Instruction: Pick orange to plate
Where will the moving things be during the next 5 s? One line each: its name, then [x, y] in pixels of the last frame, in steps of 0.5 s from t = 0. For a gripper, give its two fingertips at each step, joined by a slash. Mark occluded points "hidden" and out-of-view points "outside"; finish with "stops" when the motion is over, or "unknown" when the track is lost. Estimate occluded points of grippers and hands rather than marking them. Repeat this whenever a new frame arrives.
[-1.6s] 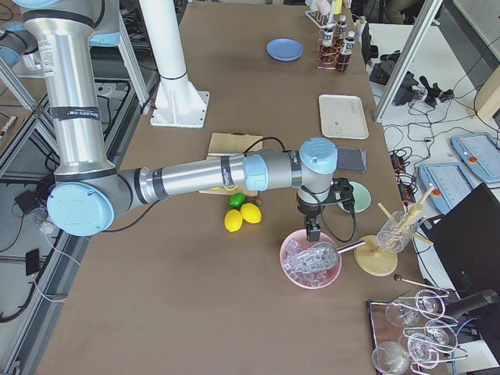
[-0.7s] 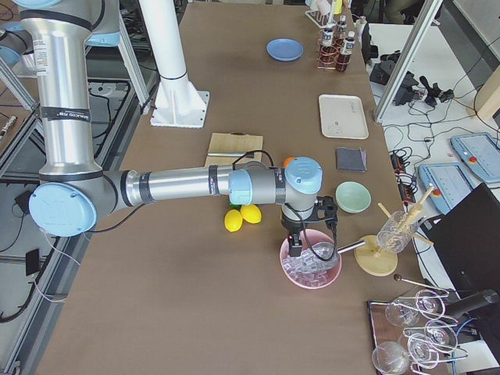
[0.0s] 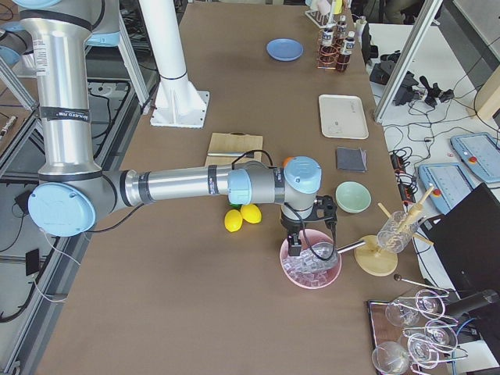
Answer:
robot's right gripper: [289, 225]/[292, 252] [290, 223]/[293, 250] [290, 223]/[294, 249] [291, 221]/[294, 247] [291, 219]/[295, 245] [291, 219]/[295, 245] [290, 220]/[294, 246] [291, 218]/[295, 244] [291, 217]/[295, 243] [292, 215]/[296, 241] [292, 211]/[297, 237]

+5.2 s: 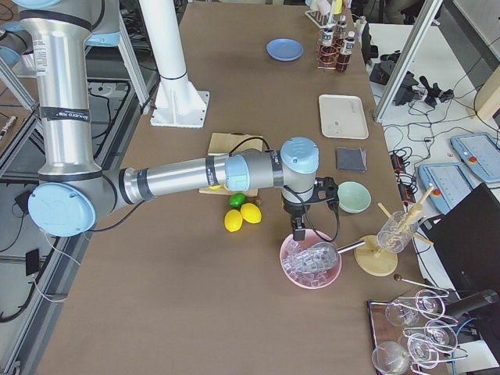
blue plate: [284, 49] [284, 49] [284, 49] [284, 49] [284, 49] [284, 50] [286, 50] [291, 49] [295, 50] [289, 67] [283, 81]
robot's left gripper: outside outside/[287, 5] [289, 22]/[287, 26] [289, 34]/[287, 39] [287, 38]/[285, 42] [284, 42]/[283, 46] [284, 45]/[284, 45] [289, 41]/[289, 41] [294, 42]/[294, 42] [285, 58]/[285, 58] [272, 80]/[272, 81]
robot's right gripper: [292, 211]/[297, 237] [293, 211]/[298, 237] [293, 212]/[297, 237] [293, 212]/[297, 237] [293, 211]/[298, 237] [293, 211]/[298, 237] [293, 211]/[298, 236] [294, 211]/[299, 236] [302, 189]/[306, 213] [306, 156]/[309, 177] [307, 145]/[309, 164]

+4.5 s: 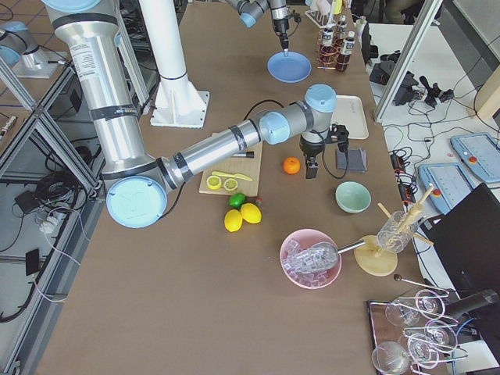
blue plate: [289, 66] [283, 80] [277, 94] [271, 108] [274, 109] [277, 110] stops
orange: [291, 166] [291, 166] [291, 166] [291, 166] [291, 166] [291, 166] [291, 166] [291, 166] [291, 166] [291, 166] [293, 150]
robot's left gripper: [285, 57]/[286, 57] [273, 80]/[273, 80] [262, 95]/[262, 95] [267, 98]/[267, 98] [272, 96]/[273, 96] [272, 90]/[276, 95] [277, 86]/[280, 92] [280, 84]/[282, 90] stops
robot's right gripper: [306, 157]/[309, 178] [306, 145]/[309, 164] [306, 145]/[309, 163] [305, 146]/[308, 164] [303, 146]/[306, 164] [308, 152]/[311, 170] [305, 149]/[307, 166] [298, 152]/[299, 167] [295, 156]/[296, 172] [293, 157]/[294, 172] [293, 154]/[294, 166]

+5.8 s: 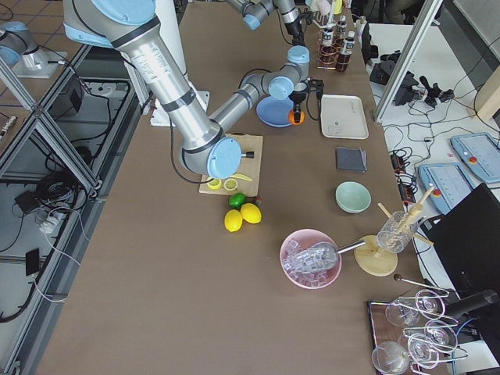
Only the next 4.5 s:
orange: [296, 116] [289, 106] [283, 106] [282, 107] [280, 109] hidden hidden hidden hidden [280, 109]
robot's left gripper: [303, 49]/[301, 58] [300, 39]/[299, 47] [301, 27]/[299, 35] [301, 21]/[298, 29] [300, 19]/[298, 27] [297, 3]/[294, 11] outside outside stops
robot's right gripper: [297, 111]/[297, 122] [290, 99]/[290, 110] [282, 102]/[283, 112] [280, 104]/[281, 114] [282, 97]/[282, 110] [297, 94]/[297, 108] [311, 132]/[316, 148] [308, 188]/[315, 212] [291, 220]/[295, 246] [285, 229]/[288, 256]

